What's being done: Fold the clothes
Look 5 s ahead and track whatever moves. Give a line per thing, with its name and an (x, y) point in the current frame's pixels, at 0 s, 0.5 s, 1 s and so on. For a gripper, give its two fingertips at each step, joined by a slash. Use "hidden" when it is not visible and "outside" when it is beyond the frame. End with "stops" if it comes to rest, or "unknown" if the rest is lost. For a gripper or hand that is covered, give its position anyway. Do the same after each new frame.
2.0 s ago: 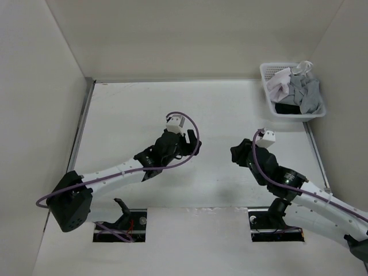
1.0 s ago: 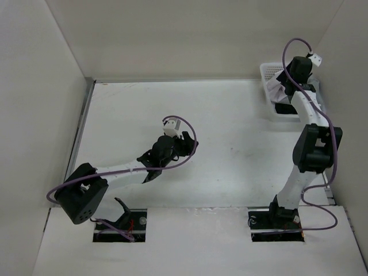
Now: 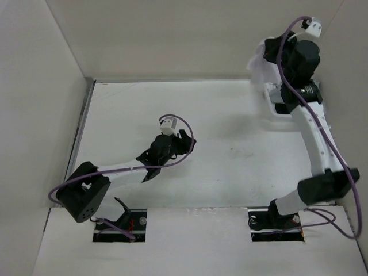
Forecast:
white tank top: (264, 66) (192, 163) (191, 163) (191, 163) (191, 163) (197, 159) (194, 130) (177, 145) (190, 130) (189, 120) (189, 121)
robot's left gripper: (185, 139)/(195, 140) (139, 132)/(148, 127) (166, 157)/(174, 157) (167, 158)/(175, 157) (170, 154)/(178, 154) (175, 132)/(177, 132) (153, 111)/(154, 111) (158, 106)/(160, 106) (161, 117)/(170, 112) (143, 142)/(151, 138) (145, 151)/(152, 147)
robot's right gripper: (269, 39)/(269, 39) (222, 132)/(233, 133) (207, 166)/(214, 165) (197, 170)/(203, 169) (198, 168)/(200, 168) (209, 136)/(209, 136) (238, 122)/(238, 122) (226, 126)/(226, 126) (225, 80)/(234, 83) (177, 160)/(182, 159) (171, 152)/(173, 152)

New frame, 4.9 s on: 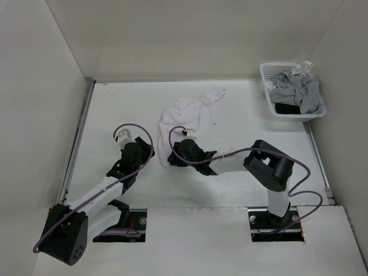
white tank top: (189, 120) (190, 124) (196, 127) (199, 128) (198, 129) (195, 130) (194, 128) (194, 127) (195, 129) (201, 134) (204, 138)
robot's left gripper: (144, 151)/(151, 146) (150, 153)/(157, 148) (159, 154)/(164, 152) (174, 158)/(180, 156) (181, 149)/(183, 148) (174, 129)/(176, 129) (163, 135)/(169, 131) (150, 146)/(156, 142) (150, 145)/(156, 141) (158, 152)/(165, 149) (183, 170)/(188, 170)
robot's right gripper: (169, 158)/(174, 159) (189, 151)/(189, 151) (190, 164)/(198, 163) (208, 158)/(218, 158) (201, 159)/(201, 159) (194, 164)/(197, 165) (169, 180)/(175, 180) (169, 177)/(174, 177) (171, 177)/(171, 177) (214, 139)/(214, 139) (231, 138)/(231, 138)

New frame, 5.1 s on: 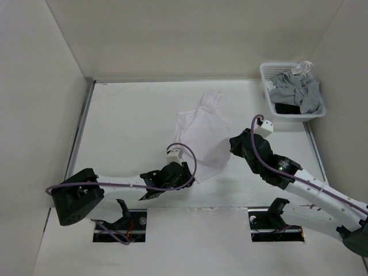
white tank top: (204, 138) (204, 138) (204, 139) (203, 142) (202, 142) (201, 140) (201, 138) (191, 135) (188, 136) (185, 73) (185, 88)
robot's left gripper: (188, 178)/(194, 178) (201, 177)/(205, 176) (193, 177)/(194, 177) (159, 170)/(165, 168) (167, 181)/(173, 180) (174, 179)/(178, 178) (169, 164)/(170, 163) (113, 110)/(115, 110) (134, 80)/(136, 79) (117, 24)/(118, 22) (132, 90)/(134, 89)
robot's right gripper: (231, 139)/(231, 139) (228, 142)/(228, 142) (230, 144)/(230, 144) (228, 151)/(228, 151) (227, 156)/(227, 156) (226, 156)/(226, 156) (230, 153)/(230, 153) (272, 118)/(272, 118) (239, 75)/(239, 75) (249, 20)/(249, 20) (245, 97)/(245, 97)

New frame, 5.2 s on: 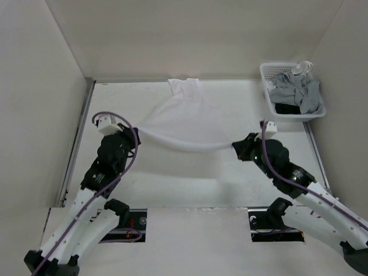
white tank top: (186, 121) (180, 148) (180, 136) (180, 124) (181, 121) (181, 121) (181, 121) (181, 123) (181, 140) (175, 184) (183, 159)
robot's left gripper: (134, 128)/(136, 127) (135, 166)/(137, 165) (137, 121)/(138, 120) (141, 98)/(142, 96) (141, 126)/(146, 122) (139, 150)/(144, 145) (141, 145)/(144, 142) (144, 143)/(145, 142) (136, 131)/(137, 130) (127, 138)/(128, 137) (144, 127)/(145, 126)
robot's right gripper: (233, 142)/(233, 142) (220, 190)/(220, 190) (225, 124)/(225, 124) (216, 94)/(216, 94) (220, 117)/(220, 117) (218, 148)/(222, 149) (213, 146)/(217, 148) (215, 145)/(215, 145) (220, 148)/(220, 148) (229, 153)/(229, 153) (222, 125)/(222, 125)

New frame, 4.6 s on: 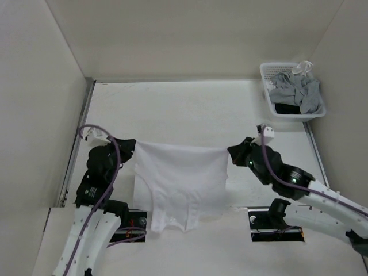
white tank top: (179, 182) (185, 151) (183, 146) (183, 150) (184, 154) (186, 154) stops
robot's left gripper: (133, 140)/(134, 139) (145, 120)/(146, 118) (139, 135)/(140, 134) (139, 163)/(141, 160) (148, 160)/(151, 157) (154, 154)/(157, 151) (155, 152)/(159, 150) (148, 147)/(151, 144) (165, 153)/(171, 150) (144, 152)/(155, 146) (140, 158)/(151, 151)
robot's right gripper: (228, 147)/(228, 147) (221, 117)/(221, 117) (223, 141)/(223, 141) (225, 162)/(228, 163) (219, 149)/(223, 151) (227, 150)/(227, 150) (203, 137)/(203, 137) (170, 145)/(175, 146) (211, 152)/(211, 152) (234, 129)/(242, 134) (231, 132)/(240, 137)

